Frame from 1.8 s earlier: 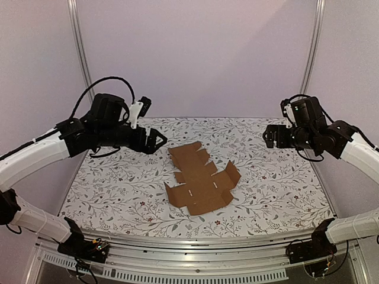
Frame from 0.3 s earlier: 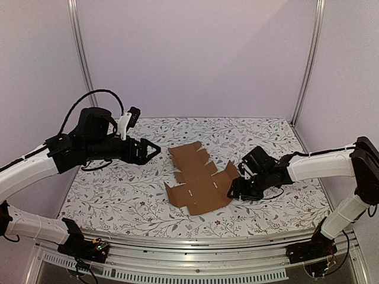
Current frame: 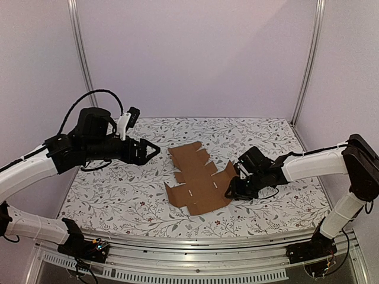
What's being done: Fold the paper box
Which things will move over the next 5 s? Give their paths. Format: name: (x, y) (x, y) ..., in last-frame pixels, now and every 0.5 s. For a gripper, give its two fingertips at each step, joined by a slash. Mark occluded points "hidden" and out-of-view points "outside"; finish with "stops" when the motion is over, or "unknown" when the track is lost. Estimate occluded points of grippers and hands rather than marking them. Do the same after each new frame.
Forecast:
brown cardboard box blank: (201, 179) (199, 177) (192, 184) (187, 193) (188, 194) (189, 193) (189, 193) (189, 193) (189, 193) (189, 193) (192, 193)
robot's left gripper: (141, 146)/(160, 151) (142, 146)/(161, 152) (136, 138)/(155, 145) (135, 138)/(155, 146) (140, 139)/(159, 145) (147, 142)/(167, 150) (172, 140)/(189, 152) (190, 156)/(199, 170) (201, 154)/(207, 165) (202, 161)/(206, 169) (203, 164)/(203, 164)
robot's right gripper: (225, 196)/(233, 197) (226, 196)/(226, 196) (223, 183)/(223, 183) (226, 180)/(226, 179) (225, 172)/(224, 171) (228, 168)/(227, 161) (243, 150)/(249, 140) (251, 154)/(261, 150) (251, 156)/(261, 154) (251, 155)/(261, 154) (254, 152)/(263, 151)

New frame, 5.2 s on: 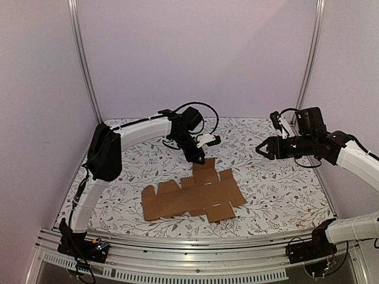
brown cardboard box blank: (195, 194) (195, 189) (205, 187) (211, 184) (212, 183) (209, 181) (210, 188) (209, 195) (206, 196) (205, 194) (204, 191)
robot's left gripper: (203, 164)/(203, 164) (190, 153)/(190, 153) (186, 152)/(186, 152) (186, 148)/(186, 148) (186, 148)/(186, 148) (185, 147)/(185, 147) (175, 143)/(180, 144) (178, 136)/(184, 137) (192, 152)/(192, 152) (202, 156)/(202, 156) (207, 163)/(207, 163)
robot's right gripper: (256, 150)/(266, 149) (248, 144)/(259, 143) (237, 141)/(247, 141) (232, 152)/(240, 151) (233, 155)/(236, 154) (232, 154)/(232, 154) (229, 161)/(229, 161) (223, 165)/(223, 165) (220, 162)/(220, 162) stops

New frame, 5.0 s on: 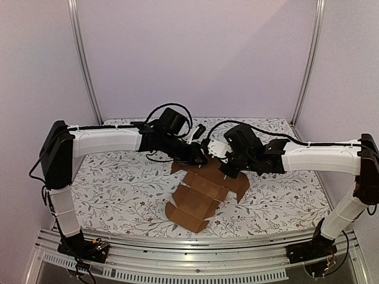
robot's left gripper: (207, 163)/(207, 163) (201, 164)/(201, 164) (189, 168)/(189, 168) (183, 174)/(183, 174) (182, 178)/(182, 178) (181, 180)/(181, 180) (182, 183)/(182, 183) (188, 186)/(188, 186) (197, 192)/(197, 192) (196, 195)/(196, 195) (196, 173)/(196, 173)
robot's right gripper: (219, 159)/(220, 159) (221, 159)/(221, 159) (223, 160)/(223, 160) (223, 167)/(223, 166) (221, 167)/(222, 167) (221, 166)/(221, 166) (221, 166)/(221, 166) (222, 166)/(222, 166) (223, 165)/(223, 165) stops

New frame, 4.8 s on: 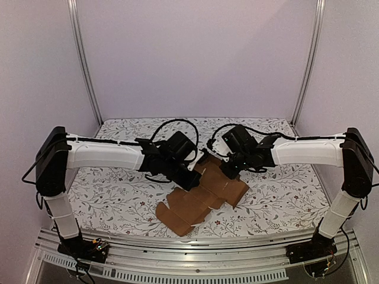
brown cardboard box blank: (202, 195) (207, 192) (206, 189) (205, 192) (207, 194) (206, 195) (203, 199) (200, 202) stops
robot's left gripper: (198, 185)/(198, 185) (182, 153)/(182, 153) (168, 163)/(170, 163) (172, 166)/(176, 167) (178, 169)/(181, 171) (181, 174)/(183, 176) (184, 177)/(187, 179) (186, 180)/(190, 183) (186, 184)/(192, 189) (183, 187)/(189, 192) (182, 189)/(187, 193)
robot's right gripper: (224, 165)/(224, 165) (225, 163)/(225, 163) (216, 159)/(216, 158) (211, 162)/(211, 162) (212, 163)/(212, 163) (211, 164)/(211, 164) (210, 168)/(210, 167) (209, 170)/(209, 170) (207, 173)/(207, 173) (205, 177)/(205, 177) (204, 180)/(204, 180)

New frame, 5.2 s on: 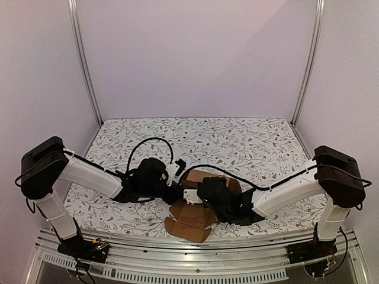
brown cardboard box blank: (201, 205) (201, 205) (202, 204) (203, 204) (205, 204) (208, 204) (210, 204) (208, 206) (205, 208) stops
robot's left gripper: (183, 189)/(187, 192) (185, 187)/(191, 192) (189, 187)/(193, 190) (192, 188)/(193, 189) (200, 187)/(201, 187) (201, 185)/(201, 185) (199, 188)/(199, 188) (199, 188)/(199, 188) (198, 189)/(201, 192) (201, 187)/(205, 191) (203, 189)/(204, 189)
robot's right gripper: (205, 180)/(205, 180) (208, 180)/(208, 180) (211, 180)/(211, 180) (212, 181)/(212, 181) (198, 187)/(202, 174) (207, 173)/(217, 156) (223, 162)/(229, 156) (215, 174)/(221, 171) (210, 179)/(216, 176) (208, 179)/(213, 177) (206, 177)/(213, 176)

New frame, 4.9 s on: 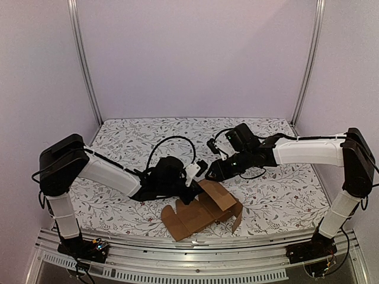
brown cardboard box blank: (203, 210) (202, 209) (201, 207) (201, 207) (201, 207) (201, 206) (200, 206) (201, 205) (200, 204) (200, 202) (198, 198)
robot's left gripper: (204, 189)/(204, 190) (201, 187)/(202, 187) (196, 186)/(201, 192) (200, 189)/(205, 196) (203, 183)/(208, 189) (207, 183)/(210, 187) (208, 182)/(208, 183) (206, 180)/(208, 183) (202, 183)/(205, 186) (203, 183)/(204, 184) (194, 175)/(194, 175)
robot's right gripper: (206, 177)/(212, 176) (207, 179)/(214, 178) (208, 179)/(214, 178) (208, 179)/(214, 179) (208, 180)/(213, 179) (208, 180)/(213, 179) (208, 179)/(213, 179) (208, 181)/(214, 181) (208, 181)/(214, 181) (209, 180)/(217, 180) (223, 168)/(232, 167)

